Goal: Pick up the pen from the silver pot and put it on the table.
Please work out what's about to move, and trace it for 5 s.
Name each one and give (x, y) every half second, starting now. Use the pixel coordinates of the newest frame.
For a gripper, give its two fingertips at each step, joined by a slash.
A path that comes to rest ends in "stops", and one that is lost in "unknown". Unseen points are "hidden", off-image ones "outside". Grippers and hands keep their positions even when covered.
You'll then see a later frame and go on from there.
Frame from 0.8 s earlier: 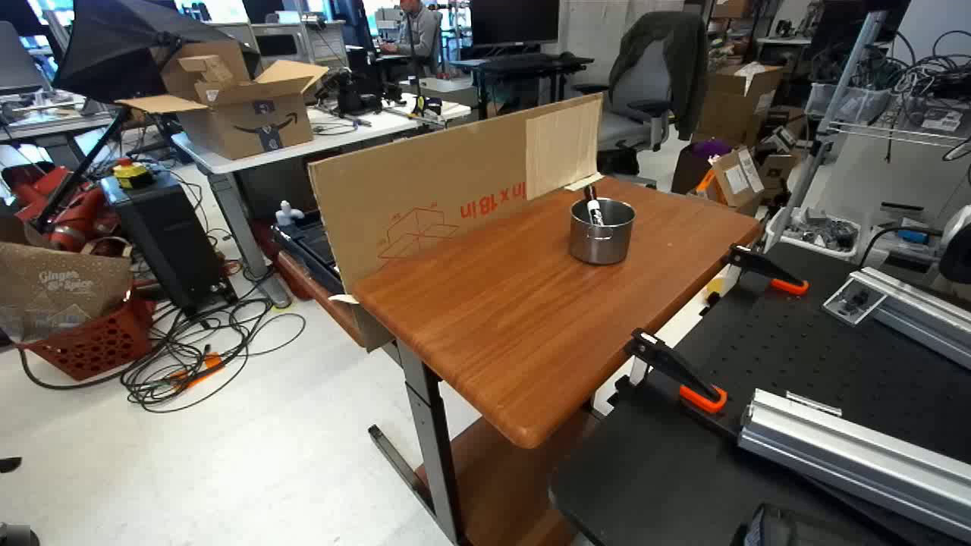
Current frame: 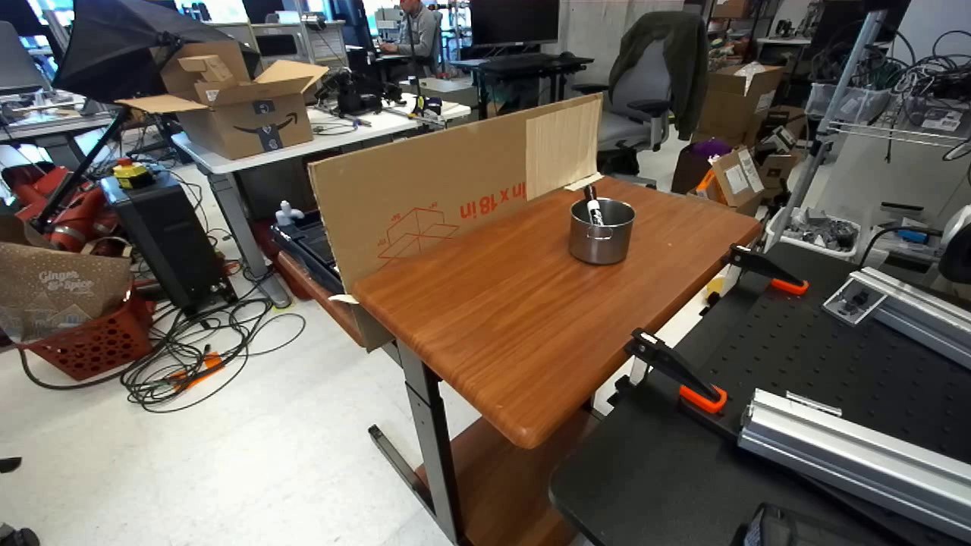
gripper: outside outside (862, 10)/(835, 31) (724, 107)/(663, 114) (659, 136)/(590, 135) (642, 141)/(576, 136) (638, 159)/(576, 158) (634, 172)/(575, 174) (627, 186)/(569, 189) (622, 189)/(570, 192) (602, 196)/(582, 197)

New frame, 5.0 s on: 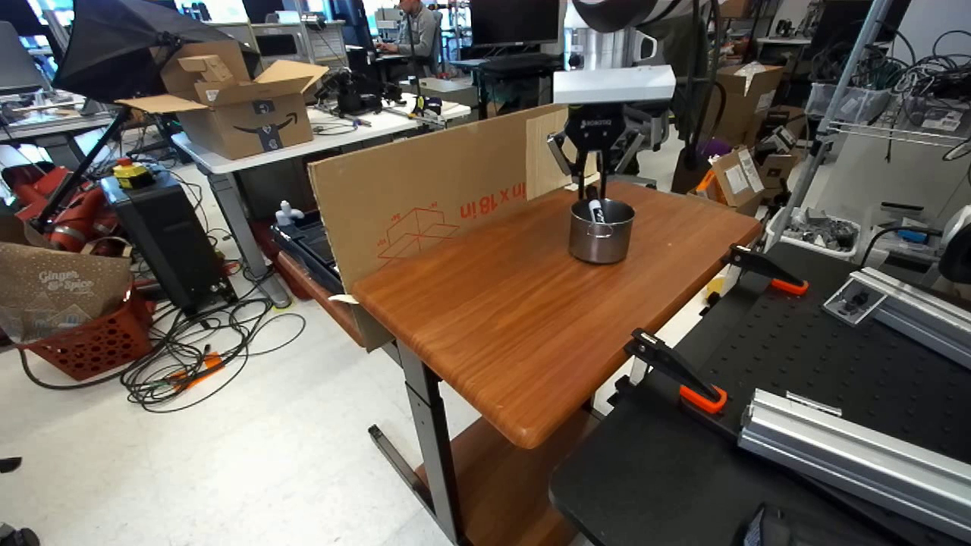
black and white marker pen: (599, 218) (594, 208) (587, 188) (573, 152) (567, 211) (553, 256) (520, 277) (510, 280) stops
gripper: (602, 196)/(582, 197) (596, 196)/(585, 196) (589, 161)/(577, 162) (572, 122)/(559, 122) (563, 179)/(549, 180) (548, 225)/(534, 227) (515, 246)/(503, 248) (500, 259)/(489, 261) (498, 261)/(486, 263) (513, 255)/(475, 262) (520, 249)/(464, 259)

